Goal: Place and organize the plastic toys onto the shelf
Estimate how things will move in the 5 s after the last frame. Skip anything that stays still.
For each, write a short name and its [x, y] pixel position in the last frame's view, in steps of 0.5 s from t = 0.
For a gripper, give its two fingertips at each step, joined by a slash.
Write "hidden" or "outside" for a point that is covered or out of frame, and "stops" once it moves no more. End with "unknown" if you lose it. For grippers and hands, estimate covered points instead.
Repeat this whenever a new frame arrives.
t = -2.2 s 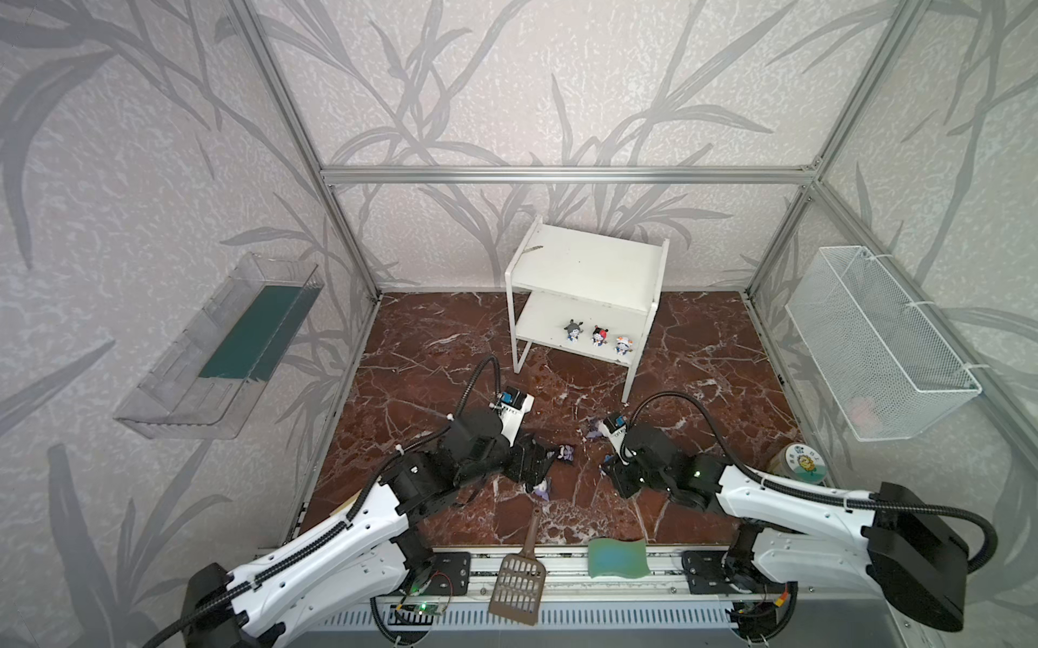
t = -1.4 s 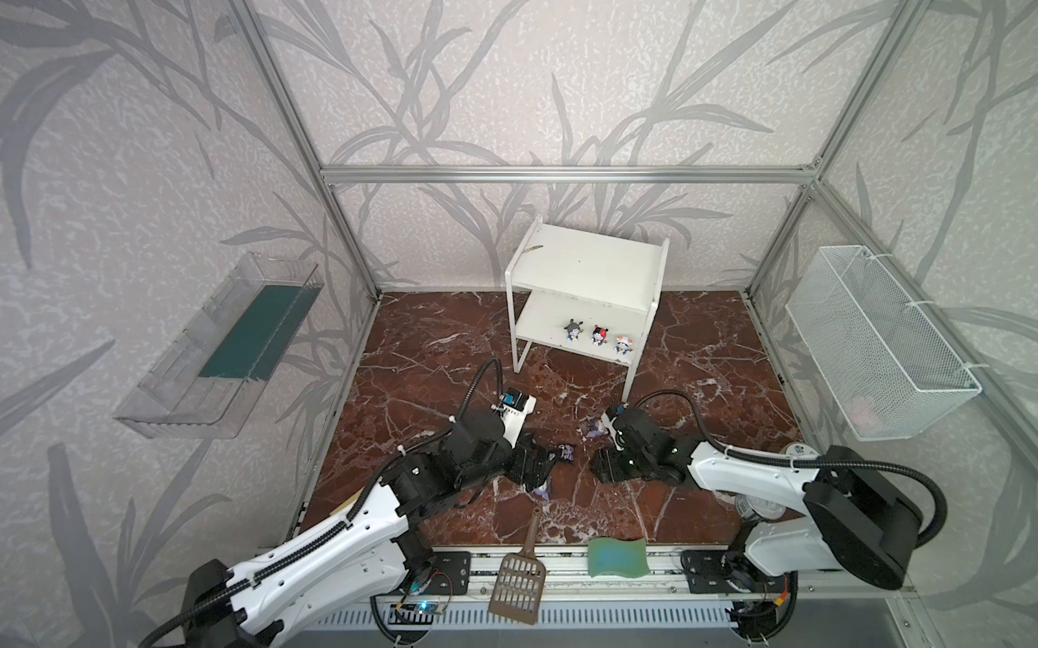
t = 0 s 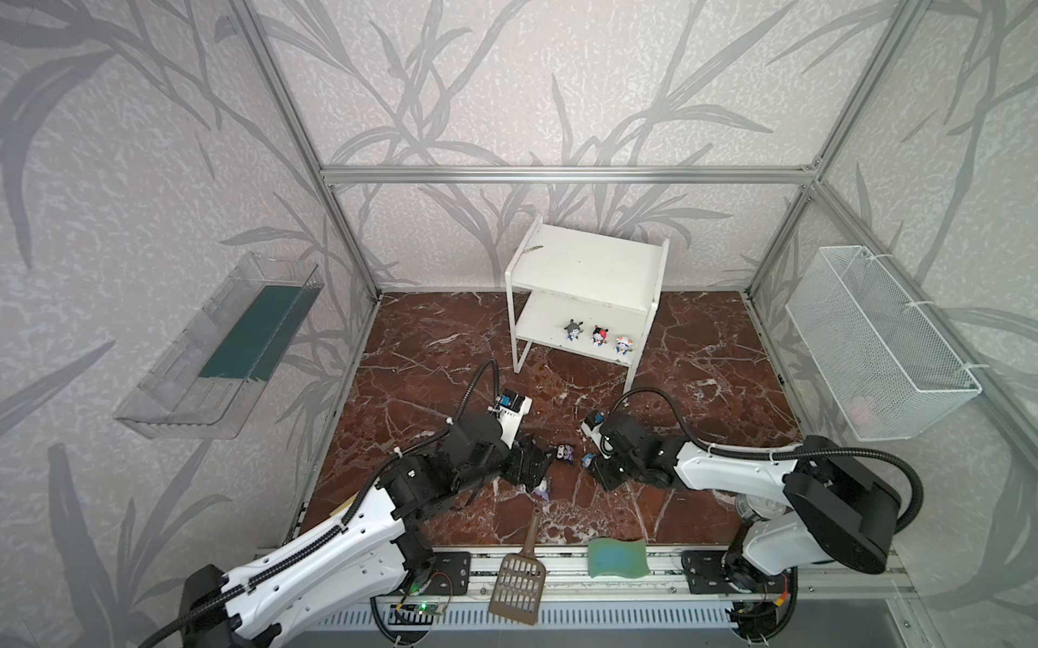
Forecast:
blue and white figurine: [589, 460] [596, 467] [604, 458] [605, 463] [600, 456] [577, 417] hidden hidden hidden hidden hidden
robot's left gripper: [522, 433]/[557, 452] [538, 444]/[571, 466] [580, 458]/[602, 482] [598, 457]/[612, 473] [604, 464]/[611, 471] [584, 432]/[591, 440] [548, 354]/[556, 361] [547, 330]/[554, 338] [545, 321]/[552, 328] stops
robot's right gripper: [586, 471]/[593, 466] [591, 475]/[596, 469] [600, 470]/[604, 462] [601, 479]/[604, 470] [600, 478]/[604, 469] [602, 494]/[614, 463] [616, 499]/[632, 461] stops

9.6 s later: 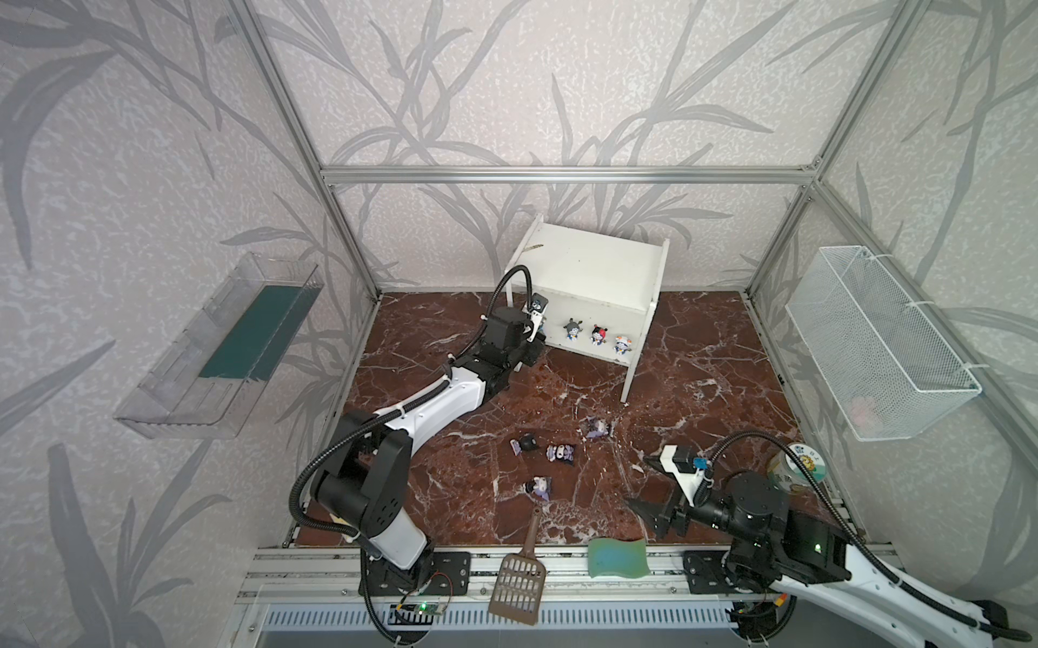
black-eared figurine in striped purple outfit: [560, 454] [560, 454] [560, 454] [560, 454] [560, 454] [560, 454] [559, 450] [555, 434] hidden hidden [547, 413]
robot's left gripper: [525, 321]/[540, 330] [524, 318]/[541, 327] [529, 320]/[546, 329] [532, 323]/[547, 329] [517, 341]/[545, 352] [478, 391]/[520, 402] [457, 404]/[501, 415] stops
robot's right gripper: [624, 498]/[641, 461] [623, 499]/[639, 462] [622, 498]/[639, 461] [624, 499]/[640, 462] [610, 495]/[632, 469] [579, 469]/[594, 453] [553, 470]/[558, 466] [547, 444]/[558, 438] [537, 443]/[556, 433] [531, 436]/[548, 429] [540, 432]/[547, 429]

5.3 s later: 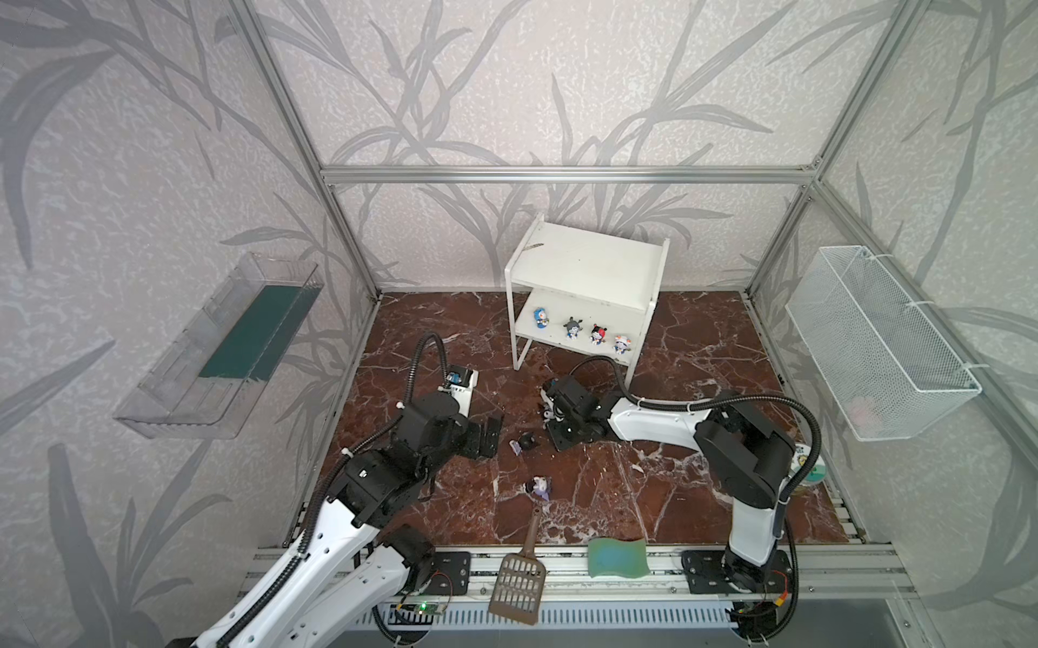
robot's right gripper: [547, 435]/[555, 432] [533, 433]/[549, 426] [537, 427]/[545, 424] [547, 431]/[561, 426] [523, 422]/[543, 419] [519, 429]/[527, 427] [542, 438]/[555, 433] [519, 422]/[546, 419] [514, 417]/[536, 420] [513, 408]/[529, 410] [535, 431]/[545, 428]

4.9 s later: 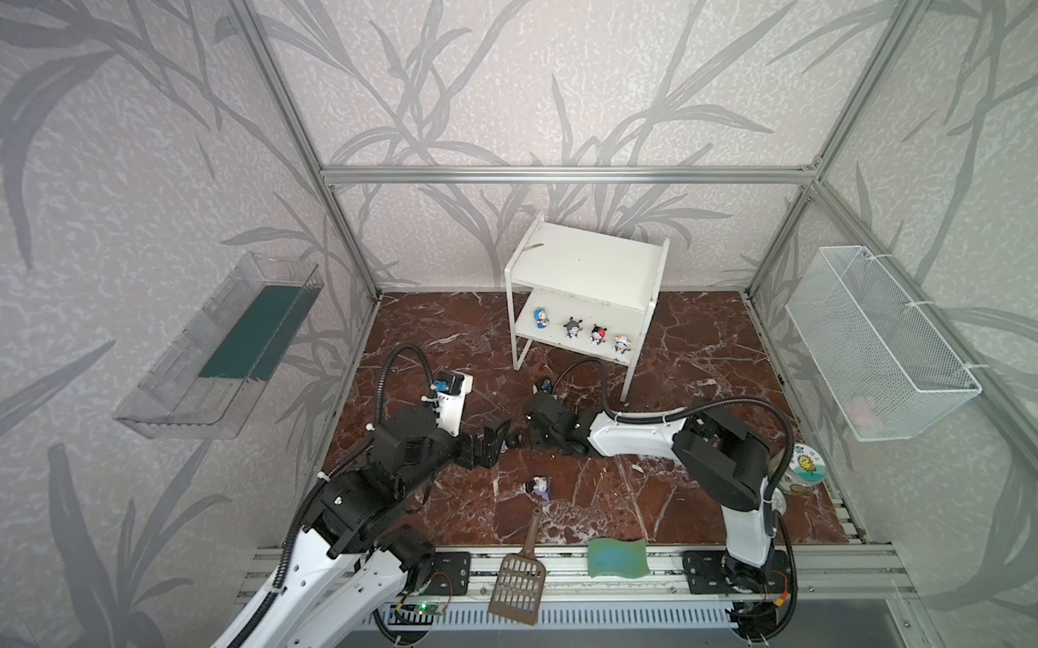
black-eared figurine in striped purple outfit: hidden [553, 433] [562, 423] [561, 428] [563, 428] [574, 405] [608, 336] [629, 294] [634, 289] stops
robot's left gripper: [470, 406]/[510, 422] [494, 418]/[530, 435] [527, 424]/[554, 441] [550, 421]/[566, 432] [560, 424]/[569, 431] [572, 393]/[581, 402] [622, 310]/[629, 322] [629, 288]/[634, 300] [638, 282]/[644, 294] [639, 275]/[647, 290] [635, 270]/[646, 290]
robot's right gripper: [532, 426]/[541, 424] [548, 441]/[555, 434] [557, 432]/[563, 422] [554, 439]/[559, 428] [555, 437]/[562, 426] [566, 452]/[589, 419] [608, 471]/[636, 435] [623, 474]/[653, 439] [626, 473]/[657, 438] [626, 473]/[657, 439] [632, 455]/[668, 424]

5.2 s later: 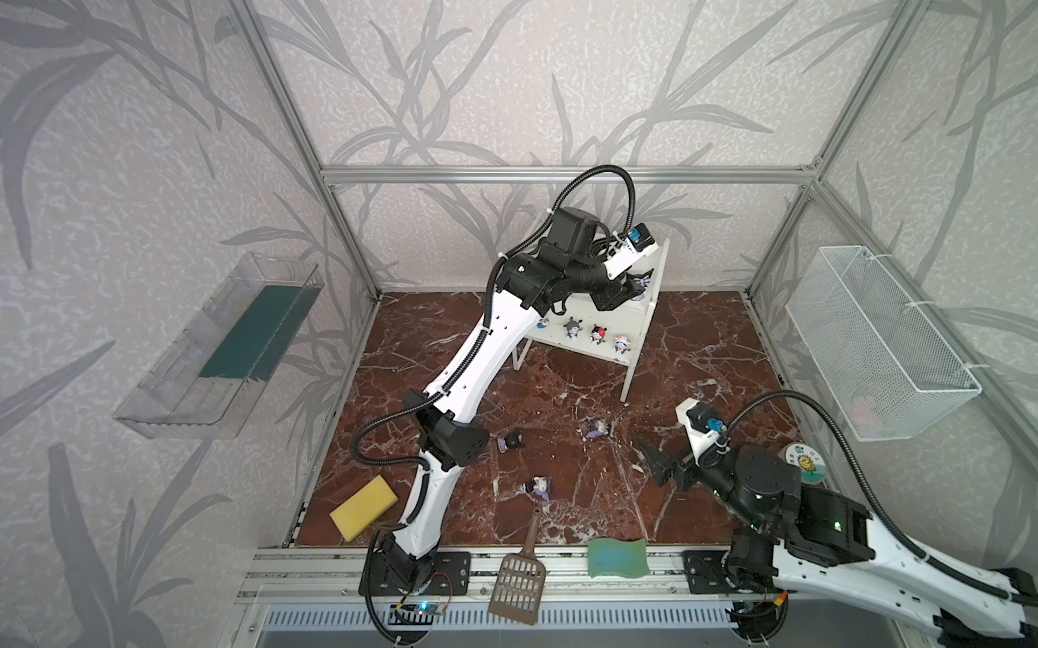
light purple figurine: [595, 429] [595, 429] [595, 429] [595, 429] [593, 429] [591, 429] [592, 428] [590, 428] [590, 428] [580, 440] [563, 458]
robot's left gripper: [633, 269]/[645, 291] [627, 272]/[644, 303] [565, 302]/[591, 342] [500, 366]/[538, 399] [493, 383]/[532, 413] [498, 385]/[536, 414] [499, 386]/[536, 415] [496, 386]/[533, 416] [496, 387]/[533, 417] [503, 399]/[538, 426] [524, 420]/[556, 440]
robot's right gripper: [636, 435]/[675, 406] [636, 432]/[677, 405] [607, 446]/[644, 425] [620, 435]/[639, 432] [607, 428]/[619, 427] [603, 431]/[614, 428] [579, 435]/[597, 418] [578, 437]/[600, 419] [582, 440]/[599, 430] [580, 449]/[588, 442] [559, 467]/[566, 455]

